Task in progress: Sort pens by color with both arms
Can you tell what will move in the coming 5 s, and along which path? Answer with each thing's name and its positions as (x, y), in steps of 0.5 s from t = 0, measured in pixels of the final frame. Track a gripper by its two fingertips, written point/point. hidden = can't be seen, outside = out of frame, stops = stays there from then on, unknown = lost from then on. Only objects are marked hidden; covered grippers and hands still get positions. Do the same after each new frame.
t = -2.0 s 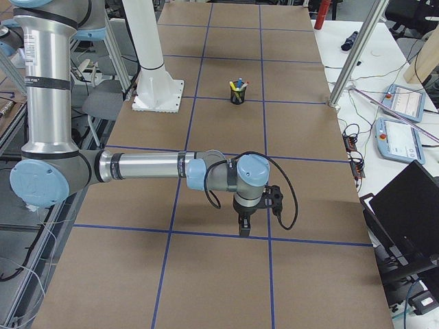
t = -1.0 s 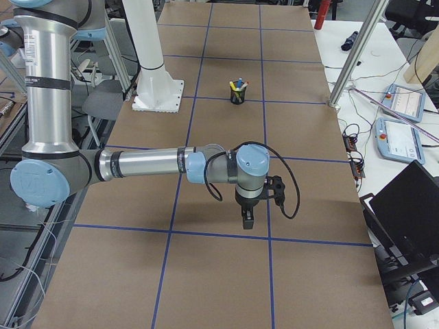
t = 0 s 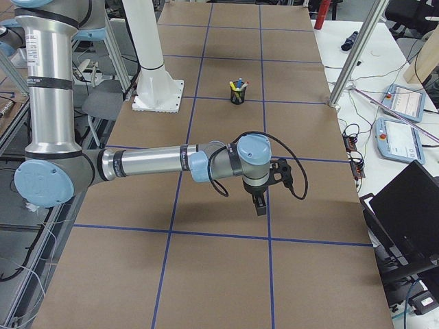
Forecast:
robot's left gripper: outside outside outside (265, 1)/(262, 6) (266, 13)/(264, 17) (260, 30)/(260, 35) (251, 46)/(252, 51) (242, 57)/(242, 63) (241, 67)/(240, 73) (242, 73)/(241, 76) (243, 76)/(242, 79)
robot's right gripper: (254, 187)/(260, 210) (264, 168)/(272, 189) (273, 142)/(283, 160) (275, 120)/(285, 136) (276, 108)/(284, 123) (273, 102)/(277, 118) (269, 100)/(270, 115) (265, 104)/(267, 119) stops

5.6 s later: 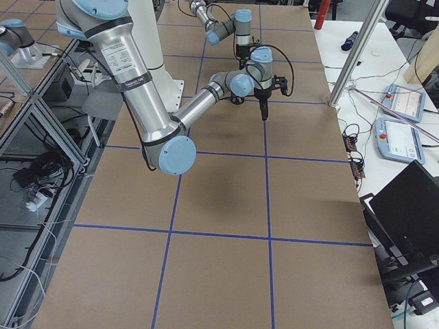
robot's left gripper: (242, 79)/(242, 82) (241, 80)/(241, 82) (241, 81)/(241, 82) (239, 79)/(238, 80) (240, 73)/(240, 73) (251, 62)/(250, 63) (264, 54)/(264, 54) (279, 58)/(280, 58) (288, 78)/(289, 79) (284, 93)/(285, 93) (285, 95)/(285, 95)
robot's right gripper: (262, 106)/(264, 120) (262, 107)/(264, 120) (262, 106)/(264, 120) (262, 106)/(264, 120) (262, 106)/(264, 120) (263, 106)/(265, 120) (269, 109)/(273, 122) (275, 115)/(282, 129) (279, 120)/(286, 135) stops

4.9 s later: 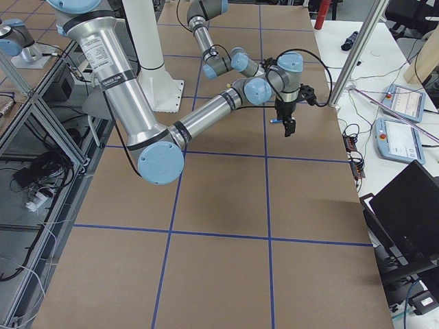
robot's left gripper: (284, 95)/(285, 95) (285, 93)/(287, 94) (283, 88)/(287, 91) (272, 77)/(277, 85) (264, 59)/(265, 67) (263, 41)/(261, 48) (262, 32)/(259, 39) (264, 21)/(259, 28) stops
robot's right gripper: (279, 121)/(287, 136) (279, 121)/(286, 136) (278, 122)/(285, 137) (278, 122)/(286, 136) (279, 116)/(285, 130) (276, 100)/(279, 114) (267, 84)/(268, 97) (257, 72)/(257, 83) (247, 73)/(247, 82) (245, 81)/(245, 85) (246, 82)/(247, 85)

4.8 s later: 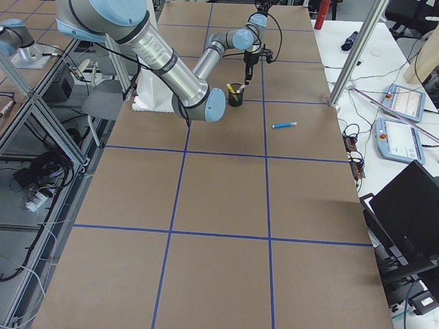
white marker with red cap: (239, 91) (239, 91) (239, 91) (242, 86) (245, 81) (251, 77) (269, 77) (283, 81) (292, 90) (297, 98) (290, 105)
robot's right gripper: (246, 82)/(246, 85) (246, 82)/(247, 86) (246, 84)/(246, 87) (245, 84)/(245, 86) (249, 76)/(249, 78) (258, 65)/(259, 68) (274, 64)/(274, 66) (292, 70)/(292, 73) (300, 82)/(299, 84) (296, 87)/(295, 89) (289, 97)/(288, 99)

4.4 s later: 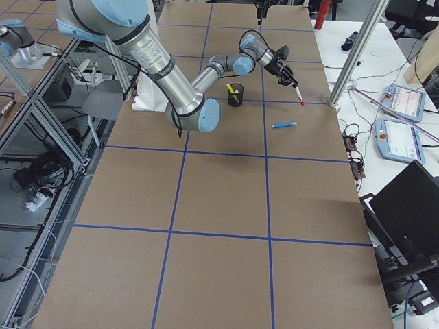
white marker with red cap: (299, 96) (292, 103) (284, 110) (279, 115) stops
robot's left gripper: (264, 19)/(259, 25) (264, 19)/(259, 26) (264, 19)/(259, 26) (264, 19)/(259, 26) (264, 20)/(260, 27) (260, 29)/(258, 35) (256, 39)/(254, 46) (257, 51)/(256, 60) (254, 60)/(253, 71) (245, 74)/(244, 87) (240, 82)/(238, 96)
robot's right gripper: (298, 85)/(297, 87) (291, 94)/(290, 97) (284, 99)/(284, 102) (282, 93)/(282, 100) (284, 88)/(283, 98) (286, 91)/(285, 104) (286, 97)/(286, 110) (290, 99)/(291, 114) (297, 104)/(299, 121) (299, 107)/(302, 124) (299, 106)/(302, 124)

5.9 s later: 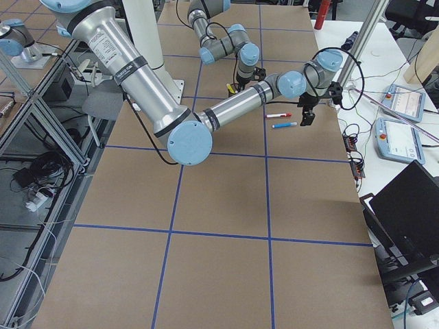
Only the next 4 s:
green highlighter pen: (235, 95) (235, 95) (235, 95) (235, 95) (235, 95) (236, 94) (237, 92) (238, 89) (241, 81)
robot's left gripper: (240, 83)/(238, 97) (239, 85)/(237, 96) (238, 86)/(237, 96) (238, 87)/(237, 96) (238, 90)/(237, 95) (236, 90)/(236, 93) (235, 88)/(235, 90) (237, 81)/(237, 84) (242, 71)/(242, 73)

